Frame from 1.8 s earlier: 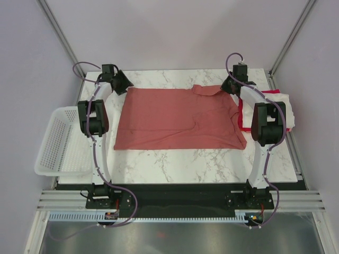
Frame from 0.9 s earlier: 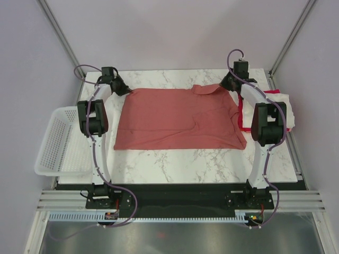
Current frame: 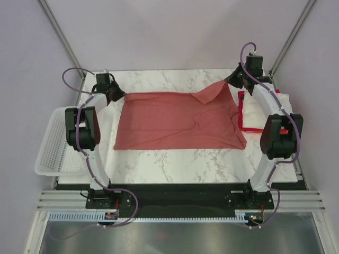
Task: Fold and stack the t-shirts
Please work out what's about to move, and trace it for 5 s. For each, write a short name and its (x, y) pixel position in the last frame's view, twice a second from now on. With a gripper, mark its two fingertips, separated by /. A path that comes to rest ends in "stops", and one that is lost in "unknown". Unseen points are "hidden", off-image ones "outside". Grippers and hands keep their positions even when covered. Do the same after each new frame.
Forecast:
dusty pink t-shirt: (181, 119) (182, 121) (182, 124) (181, 126) stops
robot's left gripper: (125, 94)/(125, 94) (123, 96)/(123, 96) (126, 101)/(126, 101) (123, 104)/(123, 104) (121, 111)/(121, 111) (126, 111)/(135, 107) (149, 112)/(157, 109) (153, 119)/(160, 116) (150, 119)/(157, 117) (148, 123)/(156, 120) (148, 127)/(156, 124)
robot's right gripper: (226, 80)/(226, 80) (229, 83)/(229, 83) (234, 91)/(234, 91) (235, 99)/(235, 99) (236, 113)/(236, 113) (235, 119)/(241, 122) (206, 130)/(209, 130) (199, 131)/(202, 130) (202, 134)/(206, 134) stops

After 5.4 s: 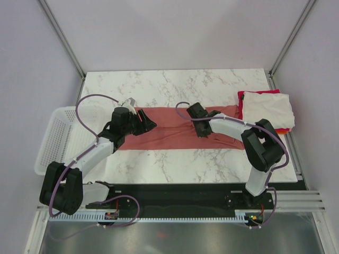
dusty pink t-shirt: (180, 128) (180, 128) (180, 128) (180, 128) (180, 128) (180, 128) (180, 128) (178, 127) (169, 120) (166, 112) (166, 112)
robot's left gripper: (148, 127)/(156, 124) (148, 127)/(156, 124) (149, 127)/(156, 125) (159, 133)/(166, 131) (144, 128)/(153, 126) (139, 131)/(148, 128) (138, 132)/(147, 129) (135, 135)/(146, 132) (135, 135)/(146, 133) (129, 138)/(141, 135) (123, 139)/(135, 136)
robot's right gripper: (204, 134)/(204, 134) (198, 135)/(198, 135) (197, 136)/(201, 135) (222, 131)/(227, 131) (224, 140)/(232, 145) (223, 137)/(229, 144) (227, 138)/(233, 146) (224, 135)/(231, 144) (207, 97)/(213, 104) (203, 101)/(213, 109) (178, 142)/(189, 147)

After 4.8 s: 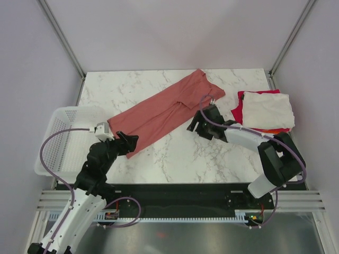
dusty pink t-shirt: (166, 112) (166, 112) (167, 112) (171, 117) (180, 124) (181, 124) (181, 124) (182, 124) (183, 124) stops
robot's left gripper: (125, 138)/(137, 136) (117, 138)/(128, 135) (116, 138)/(127, 134) (119, 139)/(130, 136) (139, 147)/(149, 145) (140, 148)/(151, 146) (139, 151)/(151, 148) (142, 156)/(153, 153) (147, 160)/(157, 158) (145, 162)/(153, 160) (152, 162)/(152, 162)
robot's right gripper: (188, 129)/(199, 134) (153, 146)/(163, 150) (144, 143)/(148, 145) (162, 151)/(162, 151) (196, 154)/(207, 156) (192, 169)/(202, 170) (185, 174)/(193, 175) (188, 176)/(188, 176) (199, 175)/(199, 175) stops

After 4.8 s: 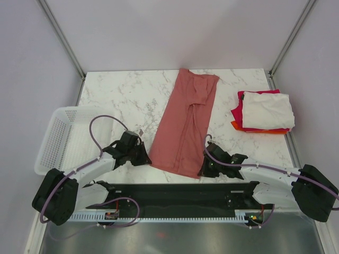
dusty pink t-shirt: (185, 124) (186, 122) (189, 110) (189, 105) (190, 103) (190, 103) (190, 103) (192, 105) (194, 110) (194, 111) (191, 116)
robot's left gripper: (150, 162)/(151, 162) (154, 156)/(154, 156) (162, 125)/(162, 125) (170, 104)/(170, 104) (169, 96)/(175, 91) (159, 106)/(169, 100) (155, 119)/(165, 115) (154, 135)/(165, 131) (159, 141)/(167, 139) (167, 136)/(171, 135) (166, 141)/(166, 141)
robot's right gripper: (199, 175)/(199, 175) (199, 169)/(199, 169) (206, 134)/(206, 134) (210, 117)/(210, 117) (208, 102)/(215, 108) (210, 121)/(217, 126) (203, 133)/(209, 136) (208, 138)/(208, 138) (211, 143)/(211, 143) (211, 144)/(211, 144) (213, 145)/(213, 145)

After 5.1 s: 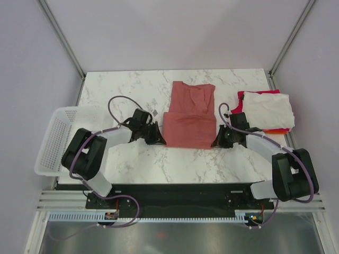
dusty pink t-shirt: (191, 116) (185, 126) (183, 128) (185, 120) (185, 114) (183, 112) (183, 112) (184, 110) (191, 113) (239, 104) (267, 105)
robot's left gripper: (165, 143)/(165, 143) (158, 156)/(158, 156) (158, 150)/(158, 150) (160, 117)/(160, 117) (159, 100)/(168, 91) (154, 106)/(165, 98) (160, 110)/(169, 104) (168, 106)/(168, 106) (175, 108)/(175, 108) (221, 101)/(221, 101) (249, 101)/(249, 101)
robot's right gripper: (212, 146)/(212, 146) (211, 152)/(211, 152) (214, 142)/(214, 142) (211, 114)/(211, 114) (201, 92)/(212, 98) (202, 99)/(213, 104) (196, 102)/(205, 105) (197, 103)/(197, 103) (206, 101)/(206, 101) (258, 92)/(258, 92) (289, 93)/(289, 93)

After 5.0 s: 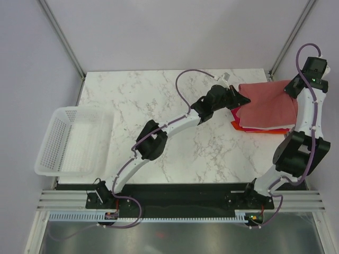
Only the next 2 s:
robot's left gripper: (249, 101)/(249, 101) (231, 95)/(244, 92) (168, 79)/(182, 75) (132, 126)/(145, 121) (124, 141)/(138, 138)
robot's right gripper: (289, 93)/(289, 93) (283, 90)/(296, 100) (260, 76)/(275, 85) (214, 116)/(231, 117) (217, 132)/(233, 133)

